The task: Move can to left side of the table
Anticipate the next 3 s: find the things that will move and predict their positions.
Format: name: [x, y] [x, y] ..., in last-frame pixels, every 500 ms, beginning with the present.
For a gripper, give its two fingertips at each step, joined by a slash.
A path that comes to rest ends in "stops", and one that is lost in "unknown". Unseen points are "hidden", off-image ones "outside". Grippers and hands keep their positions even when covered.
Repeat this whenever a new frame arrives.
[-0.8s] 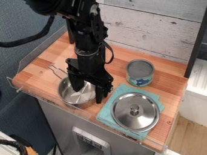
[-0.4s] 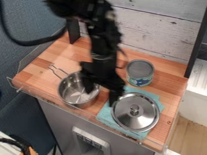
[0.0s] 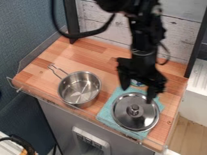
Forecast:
tuna can: [140, 73] [139, 72] [135, 70] [117, 63] [98, 56] [86, 53] [75, 51]
black robot gripper: [125, 90]/[149, 103] [144, 84]/[167, 95] [150, 78]/[172, 87] [131, 72]/[150, 79] [110, 63]/[128, 68] [97, 56]/[115, 60] [87, 52]/[105, 56]

